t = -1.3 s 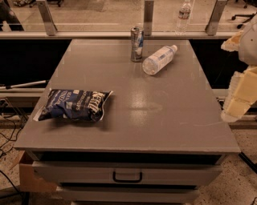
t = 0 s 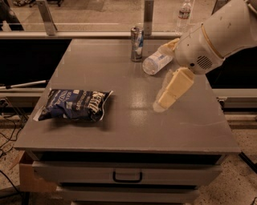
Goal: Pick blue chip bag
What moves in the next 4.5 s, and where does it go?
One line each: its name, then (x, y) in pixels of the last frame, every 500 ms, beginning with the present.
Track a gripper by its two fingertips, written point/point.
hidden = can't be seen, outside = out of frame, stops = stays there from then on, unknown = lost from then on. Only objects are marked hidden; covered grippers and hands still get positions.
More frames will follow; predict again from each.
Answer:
blue chip bag: (74, 105) (74, 105) (74, 105) (74, 105) (74, 105) (70, 108) (71, 105) (74, 100) (78, 90) (84, 77)
robot gripper: (157, 109)/(159, 49) (150, 110)/(150, 52) (127, 112)/(125, 57) (106, 122)/(103, 68) (92, 131)/(90, 79) (84, 128)/(84, 91) (84, 120)/(84, 93) (87, 109)/(87, 91) (92, 98)/(92, 83) (97, 86)/(98, 71)

